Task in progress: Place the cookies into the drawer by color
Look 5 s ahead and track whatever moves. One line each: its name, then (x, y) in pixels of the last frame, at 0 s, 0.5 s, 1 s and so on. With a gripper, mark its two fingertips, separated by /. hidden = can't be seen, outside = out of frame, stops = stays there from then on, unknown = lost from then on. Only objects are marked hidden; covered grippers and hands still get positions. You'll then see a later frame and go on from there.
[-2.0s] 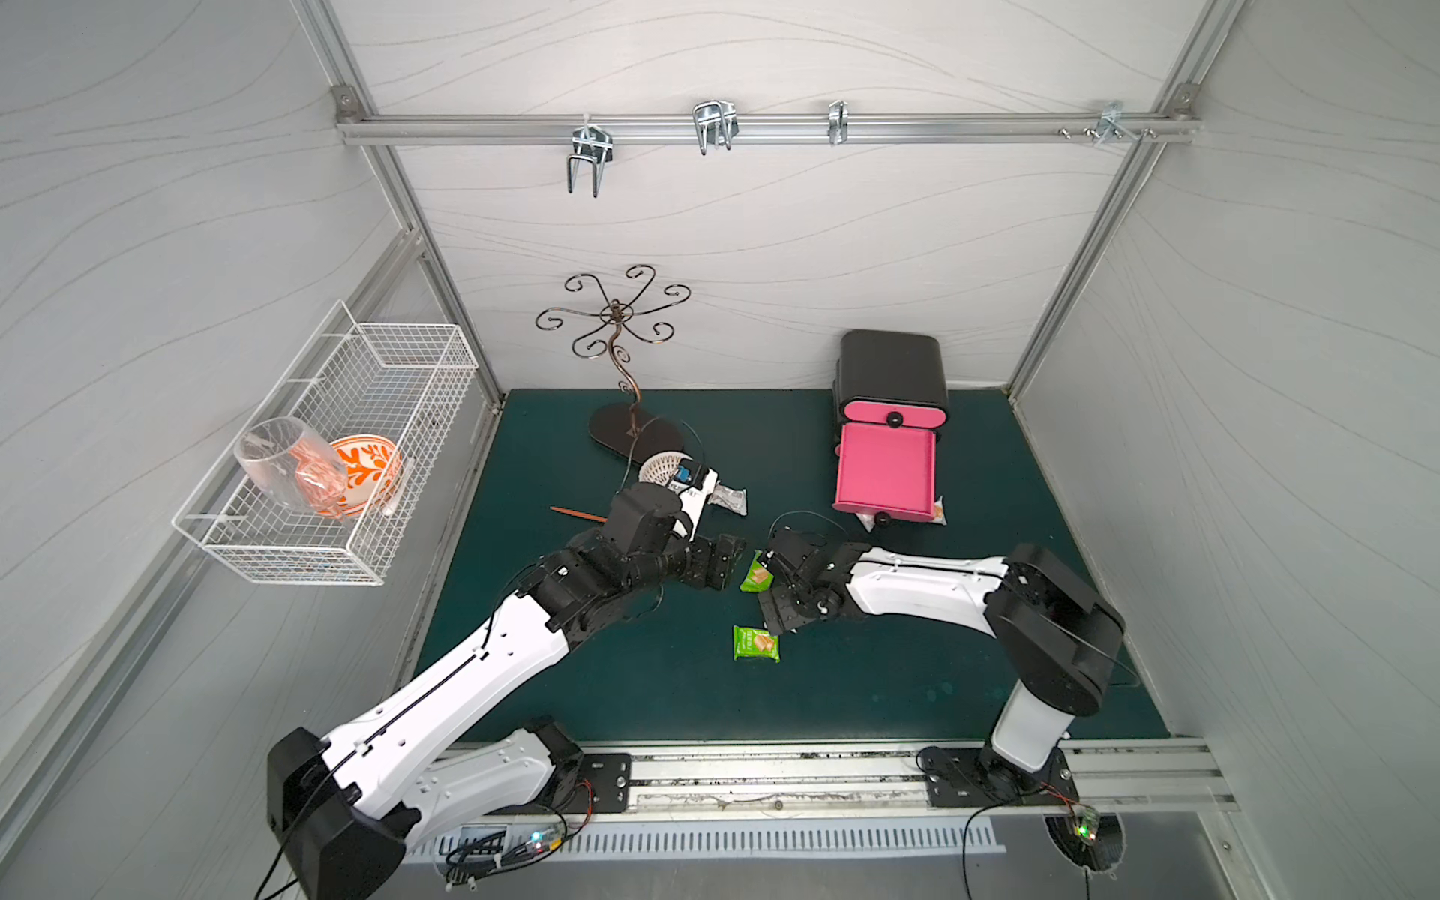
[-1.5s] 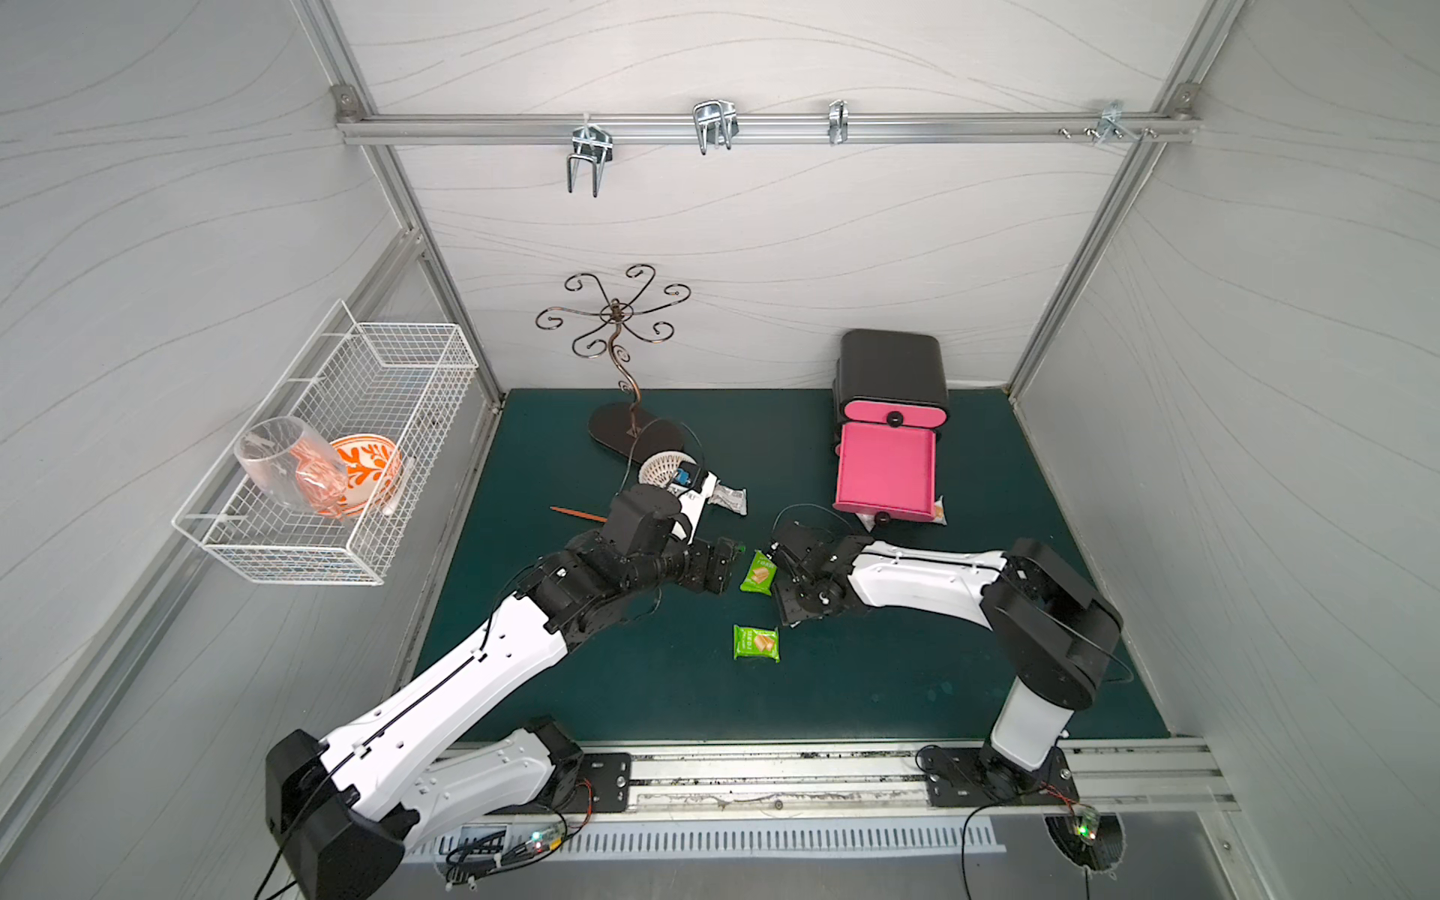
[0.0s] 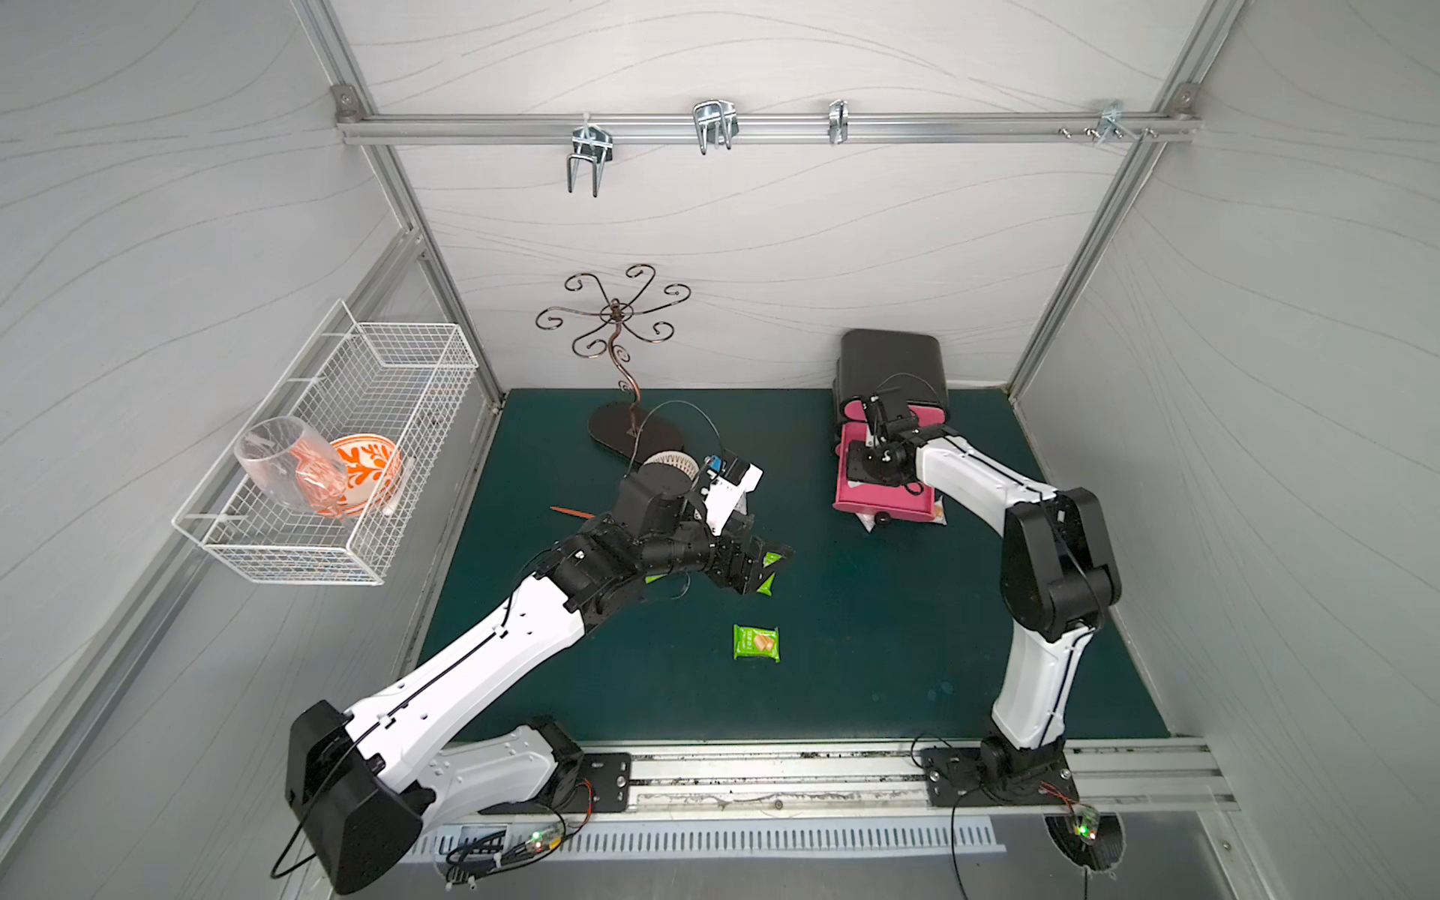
white cookie packet: (934, 513) (934, 513) (935, 515) (935, 518) (939, 520) (929, 504) (903, 474) hidden hidden hidden hidden
right gripper: (850, 457)/(850, 481) (871, 450)/(868, 475) (897, 468)/(901, 493) (924, 485)/(933, 512) (946, 502)/(959, 526) (935, 489)/(946, 508) (909, 460)/(921, 480) (893, 477)/(901, 499) (880, 506)/(883, 529) (865, 525)/(865, 549) (850, 504)/(850, 526)

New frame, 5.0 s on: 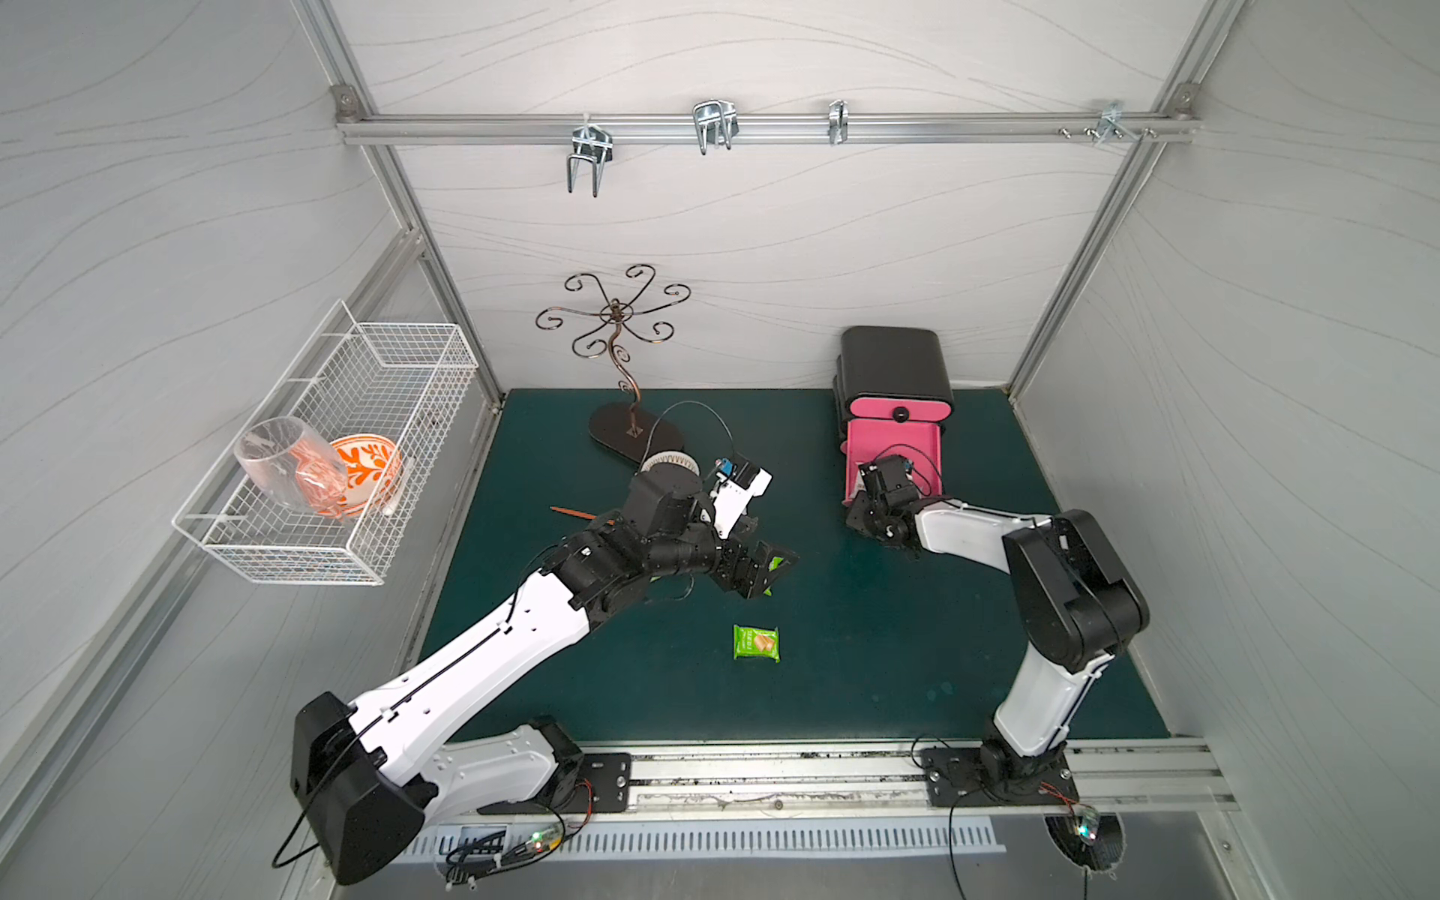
white cookie packet: (855, 513) (852, 514) (850, 516) (853, 522) (855, 542) (853, 556) (853, 557) hidden hidden hidden hidden
right gripper: (850, 504)/(850, 526) (849, 505)/(848, 528) (850, 510)/(848, 534) (857, 512)/(855, 537) (880, 479)/(875, 503) (859, 500)/(874, 522) (833, 546)/(871, 559) (846, 528)/(876, 541) (868, 482)/(877, 503) (898, 441)/(893, 466) (902, 437)/(897, 463)

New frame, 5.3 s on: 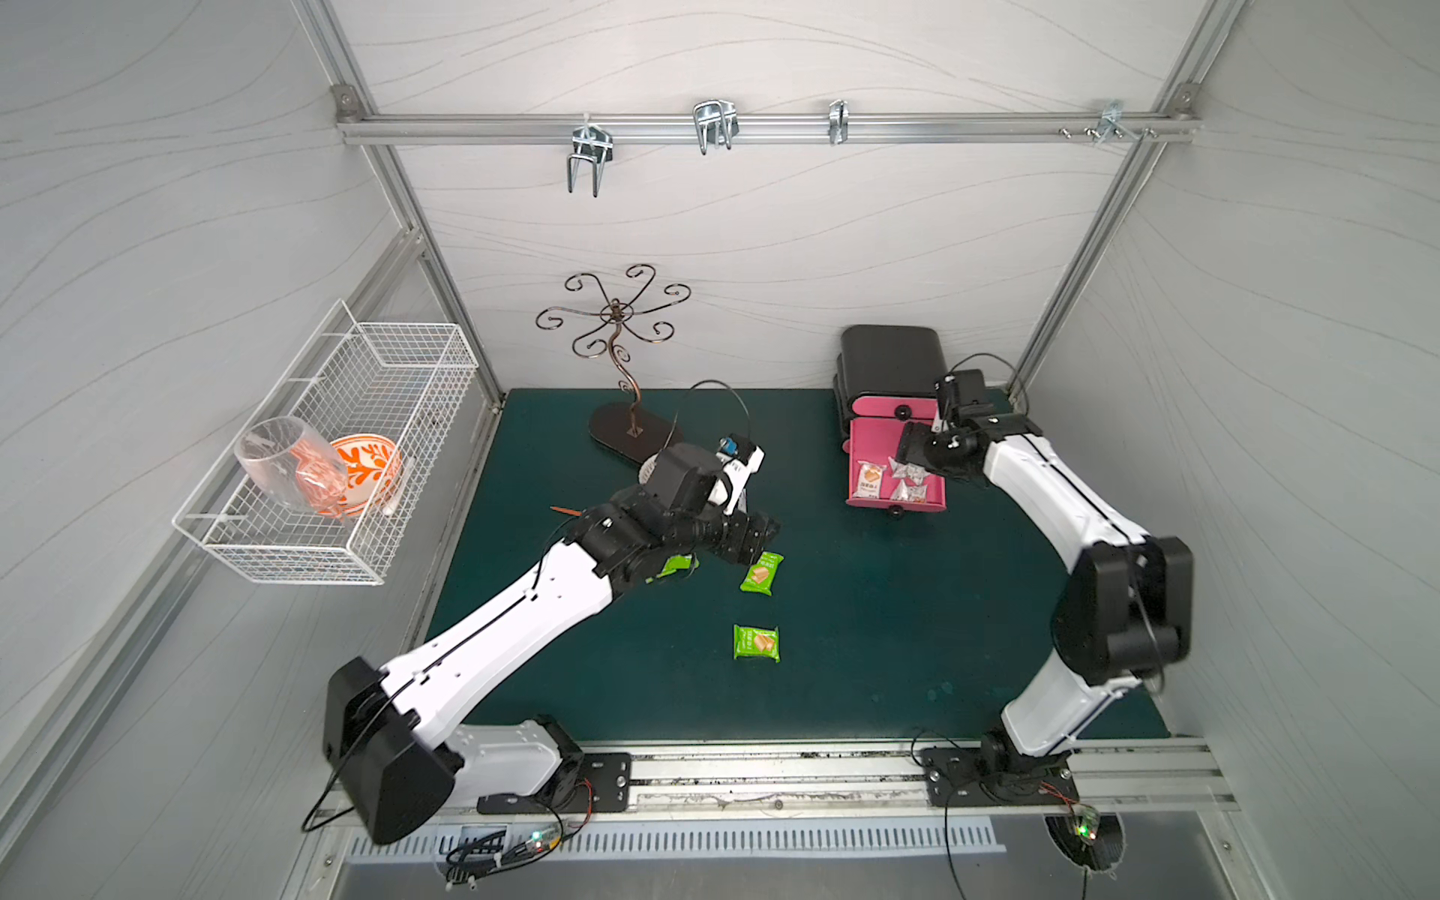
white cookie packet: hidden hidden (729, 500) (732, 500) (746, 494) (771, 480) (796, 466) (878, 445) (885, 470) stops
left gripper: (763, 556)/(778, 529) (752, 526)/(770, 510) (744, 508)/(764, 499) (742, 506)/(761, 498) (750, 500)/(767, 493) (773, 486)/(787, 475) (796, 471)/(808, 458) (875, 450)/(886, 433) (900, 447)/(910, 424) (865, 437)/(873, 406) (813, 470)/(819, 435)
right gripper: (904, 434)/(900, 461) (874, 478)/(875, 501) (859, 508)/(864, 529) (865, 515)/(872, 535) (869, 515)/(876, 535) (876, 513)/(883, 534) (883, 511)/(890, 533) (913, 514)/(923, 539) (926, 508)/(935, 535) (917, 496)/(930, 522) (900, 479)/(909, 502)

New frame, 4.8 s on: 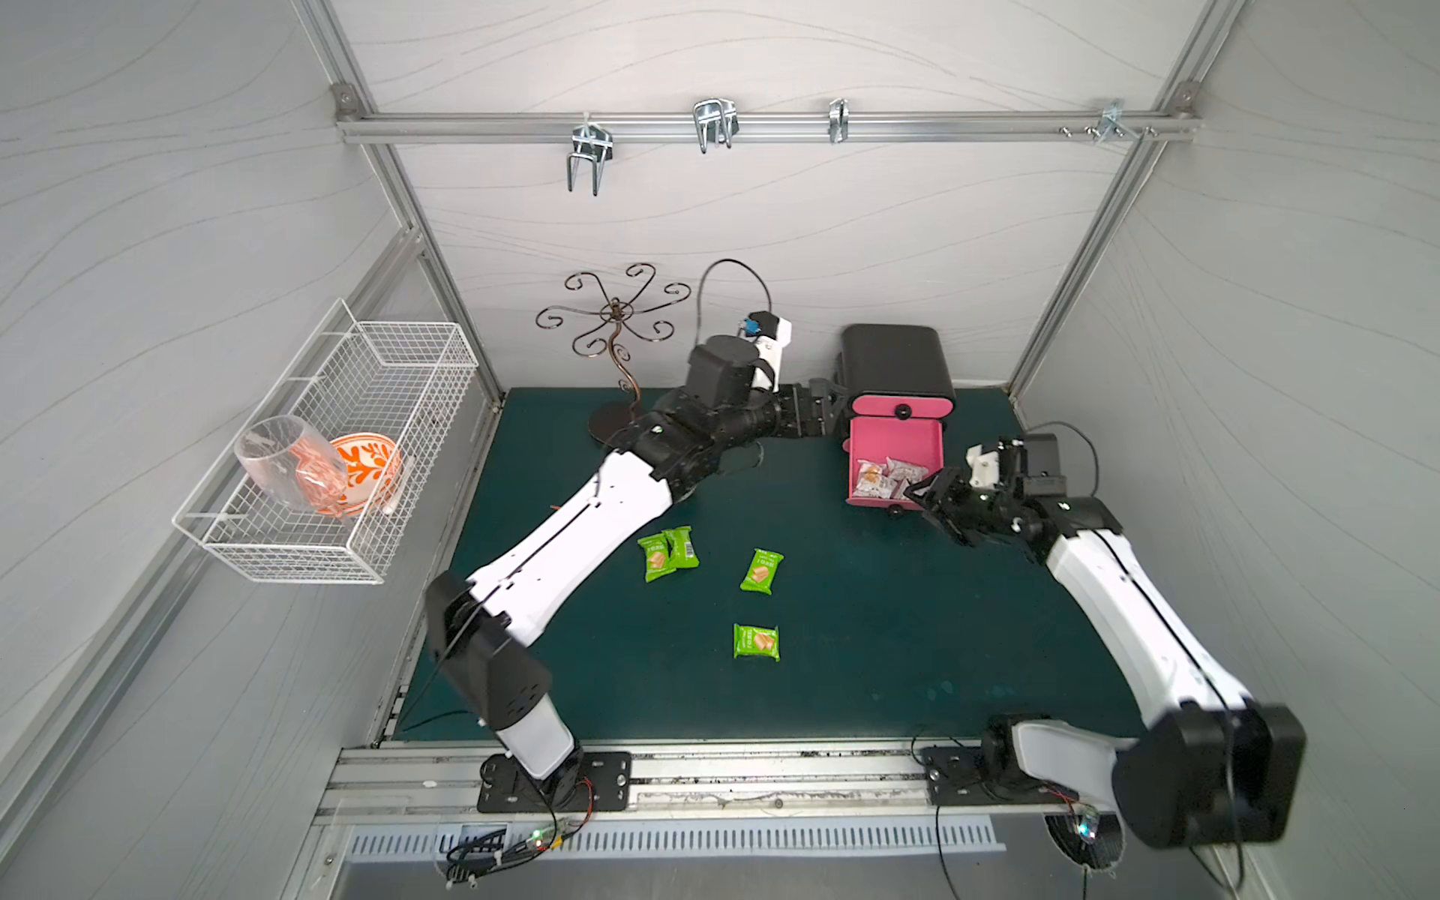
white cookie packet with orange print: (868, 479) (868, 479) (868, 479) (868, 479) (868, 479) (868, 479) (871, 468) (866, 439) (867, 420) stops
white cookie packet: (907, 490) hidden hidden (907, 490) (907, 490) (907, 488) (909, 475) (904, 448) hidden (909, 418) (909, 417)
white cookie packet: (907, 472) hidden hidden (907, 472) (907, 472) (907, 472) (909, 459) (902, 431) (903, 416) stops
white cookie packet: (882, 477) (880, 477) (878, 477) (878, 479) (878, 479) (878, 479) (882, 468) (878, 439) (878, 420) stops
pink drawer: (896, 463) (896, 463) (896, 463) (896, 463) (896, 463) (896, 463) (898, 454) (893, 428) (893, 413) stops
left gripper: (837, 430)/(844, 394) (776, 531)/(783, 497) (774, 531)/(781, 497) stops
right gripper: (909, 488)/(925, 513) (886, 466)/(884, 486) (882, 459)/(878, 479) (892, 496)/(897, 516) (893, 511)/(898, 529) (891, 504)/(891, 524) (896, 488)/(898, 506) (889, 453)/(891, 472) (890, 436)/(893, 454) (897, 437)/(904, 453) (914, 438)/(923, 456)

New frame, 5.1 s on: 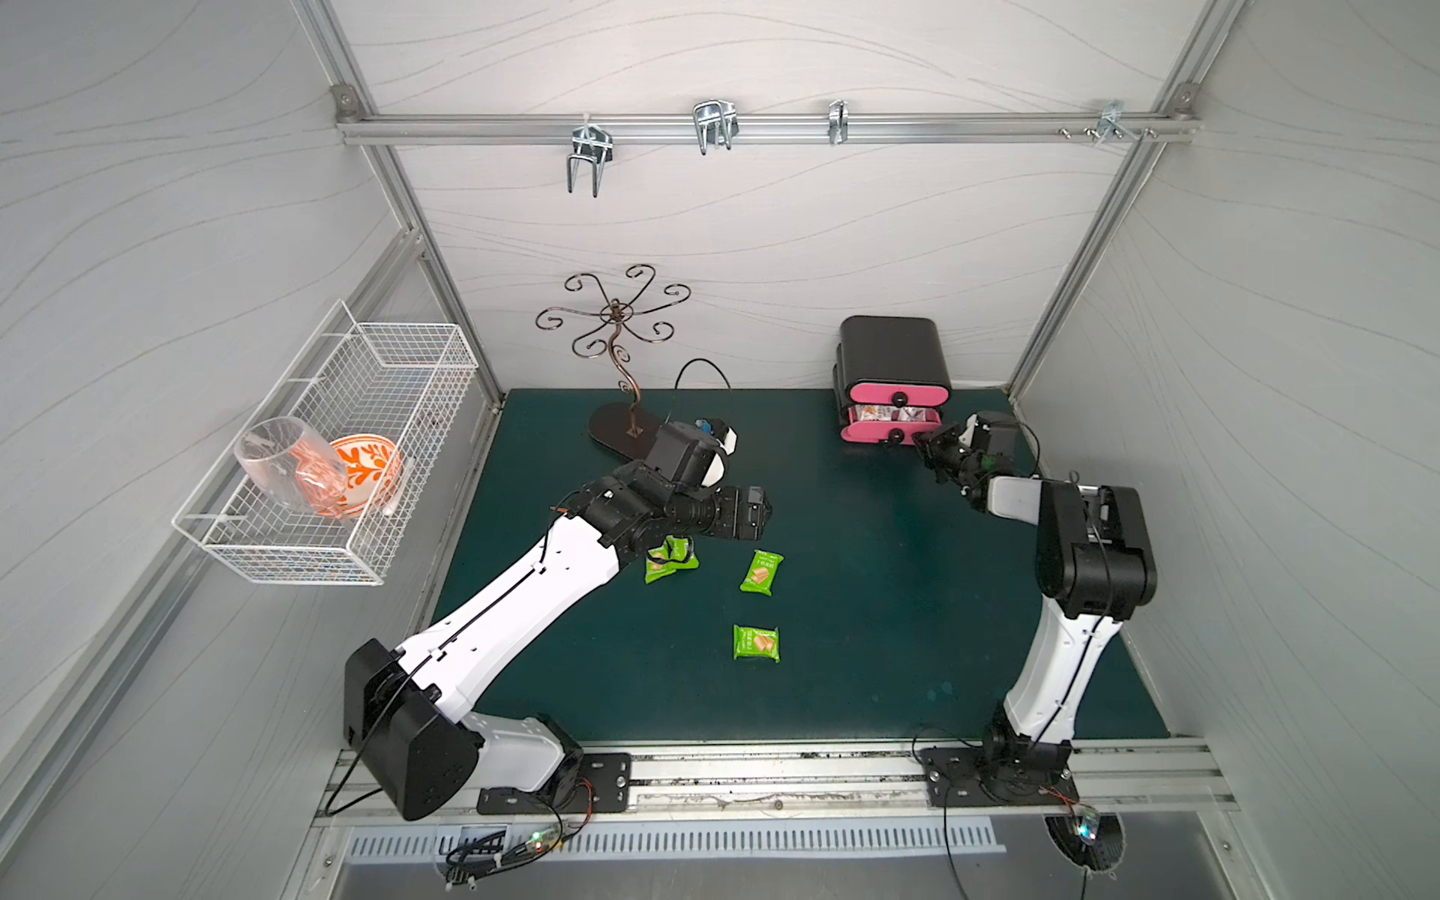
pink drawer: hidden (886, 423) (886, 423) (886, 423) (886, 423) (889, 442) (891, 457) stops
left gripper: (765, 531)/(770, 497) (763, 531)/(767, 497) (763, 531)/(767, 497) (763, 531)/(767, 497) (763, 531)/(767, 497) (763, 532)/(767, 499) (763, 533)/(767, 499) (760, 530)/(764, 495) (739, 531)/(743, 492) (705, 548)/(707, 509) (706, 552)/(708, 514)
right gripper: (918, 439)/(927, 457) (907, 418)/(914, 436) (902, 432)/(909, 451) (891, 439)/(898, 459) (882, 439)/(891, 454) (887, 465)/(895, 482) (891, 486)/(897, 504) (882, 482)/(886, 502) (832, 478)/(833, 502) (748, 557)/(773, 575) (755, 566)/(777, 580)

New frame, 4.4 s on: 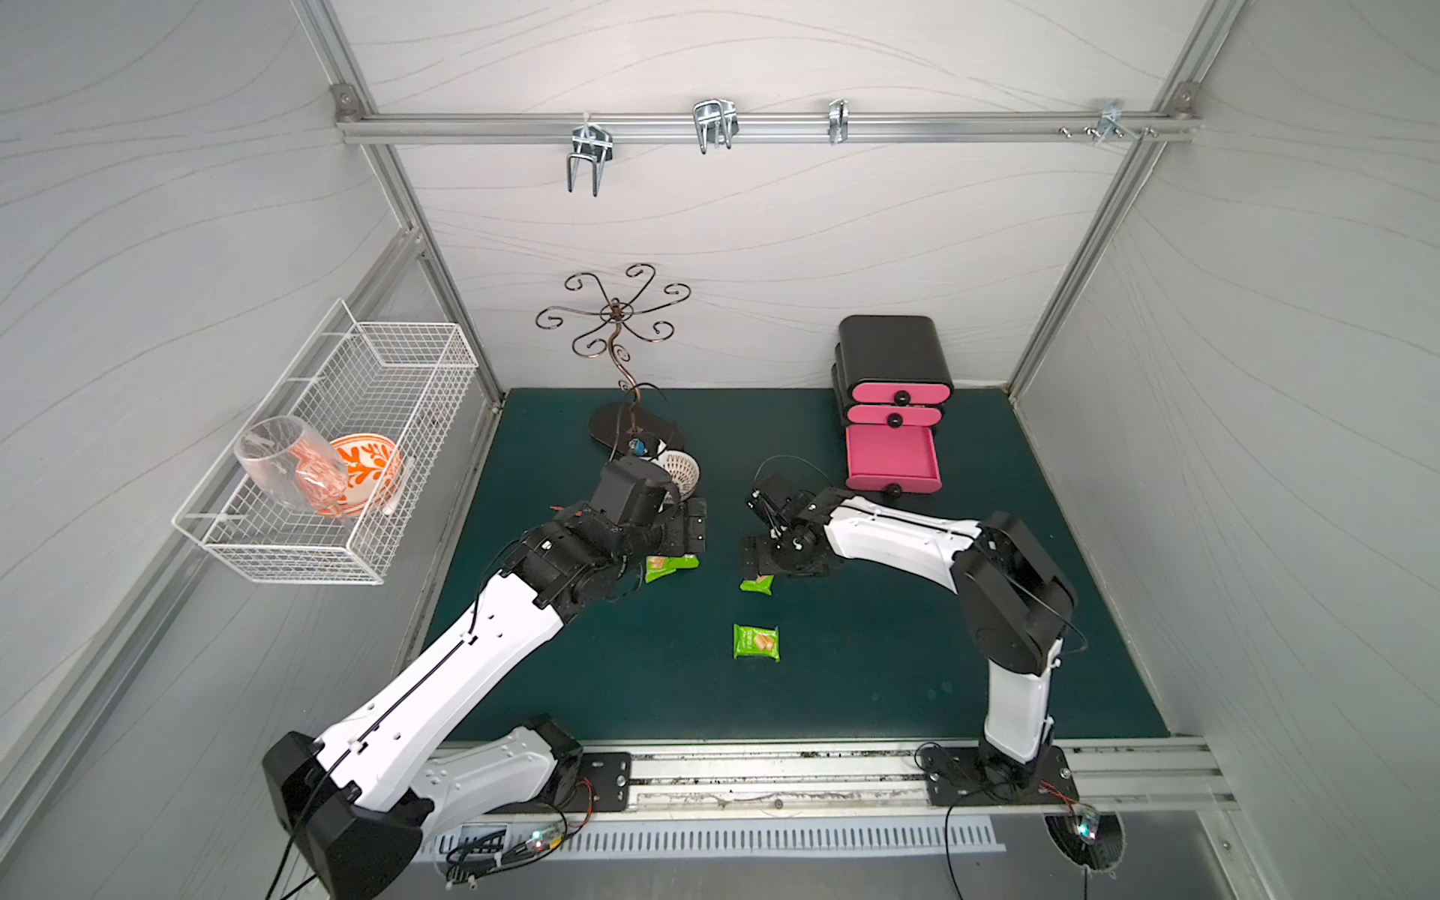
green cookie packet: (760, 571) (769, 573) (795, 550) (849, 491) (879, 459) (870, 461) stops
green cookie packet: (756, 643) (756, 643) (756, 643) (756, 643) (756, 643) (756, 643) (756, 643) (756, 643) (755, 643) (750, 642) (797, 539)
left gripper: (704, 547)/(706, 508) (706, 551)/(708, 513) (709, 554)/(711, 516) (715, 555)/(718, 517) (725, 556)/(727, 520) (728, 556)/(731, 522) (724, 556)/(726, 518) (715, 559)/(719, 523) (709, 568)/(716, 533) (709, 610)/(717, 578) (721, 602)/(733, 571)
right gripper: (747, 556)/(772, 574) (754, 564)/(776, 579) (782, 544)/(799, 560) (841, 482)/(850, 502) (869, 445)/(872, 466) (859, 444)/(863, 466) (796, 560)/(818, 585) (763, 624)/(777, 650) (751, 630)/(763, 659) (750, 634)/(761, 654) (797, 534)/(804, 555)

